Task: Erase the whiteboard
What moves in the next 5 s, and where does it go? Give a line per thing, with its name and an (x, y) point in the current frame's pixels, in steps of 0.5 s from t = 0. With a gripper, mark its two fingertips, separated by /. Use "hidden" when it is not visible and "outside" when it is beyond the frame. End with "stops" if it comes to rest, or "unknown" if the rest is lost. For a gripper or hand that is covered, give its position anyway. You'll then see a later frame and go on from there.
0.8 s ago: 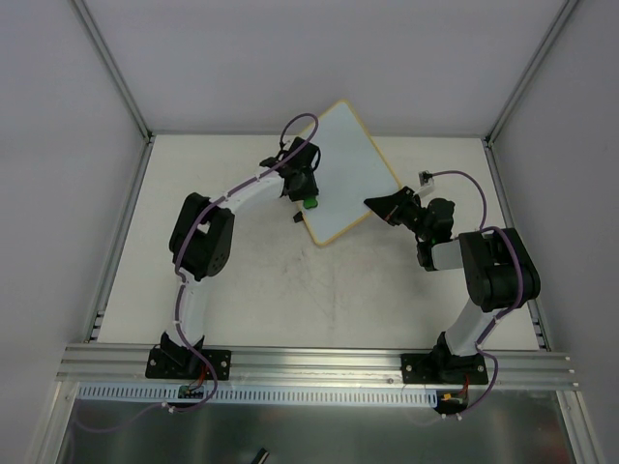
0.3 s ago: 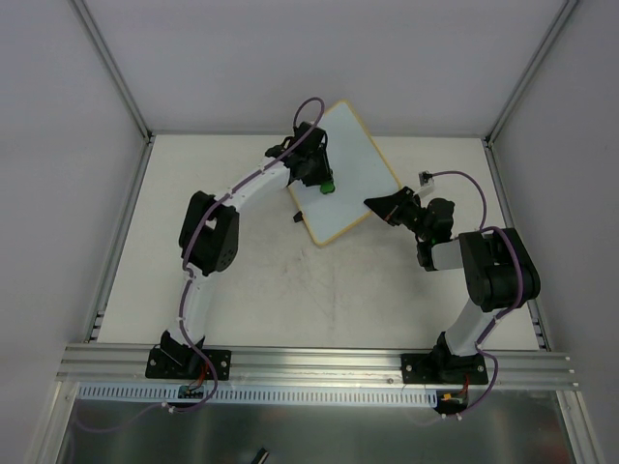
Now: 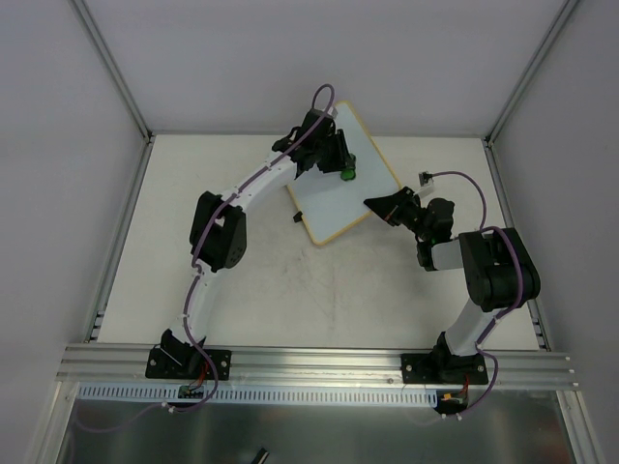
yellow-framed whiteboard: (339, 173) (339, 173) (339, 173) (339, 173) (331, 177) (330, 178) (329, 178) stops
green eraser: (348, 167) (368, 165) (373, 173) (367, 180) (322, 168) (271, 215) (254, 239) (251, 246) stops
left gripper: (343, 169)/(352, 162) (367, 167)/(372, 160) (374, 176)/(379, 170) (370, 183)/(374, 178) (324, 171)/(327, 165) (267, 215)/(276, 210) (241, 241)/(264, 234) (231, 248)/(264, 240) (239, 241)/(260, 235) (246, 237)/(258, 231) (246, 237)/(257, 231)
right gripper: (364, 201)/(370, 207) (364, 201)/(370, 207) (364, 202)/(370, 208) (363, 202)/(369, 208) (359, 204)/(365, 210) (358, 205)/(365, 211) (357, 205)/(364, 211) (357, 205)/(364, 211) (356, 204)/(363, 210) (351, 206)/(360, 212) (345, 207)/(359, 214)

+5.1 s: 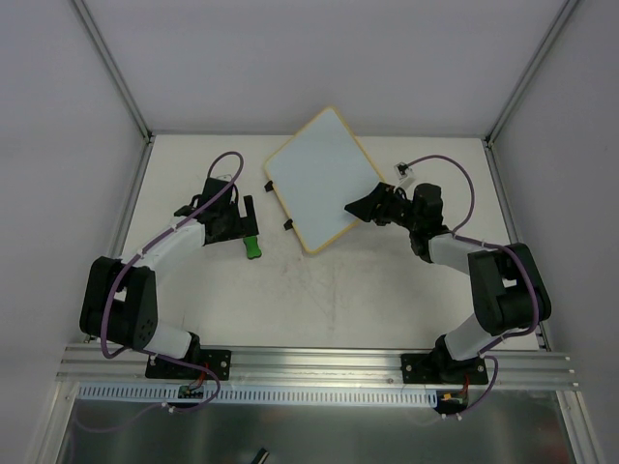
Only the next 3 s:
left gripper: (246, 237)/(257, 231) (246, 237)/(257, 231) (244, 235)/(257, 230) (243, 240)/(255, 234) (237, 257)/(249, 252) (229, 263)/(242, 257) (228, 263)/(242, 257)
right gripper: (344, 207)/(360, 215) (342, 208)/(361, 216) (356, 204)/(376, 217) (383, 214)/(397, 232) (400, 236)/(408, 254) (405, 251)/(410, 268) (406, 252)/(411, 271)

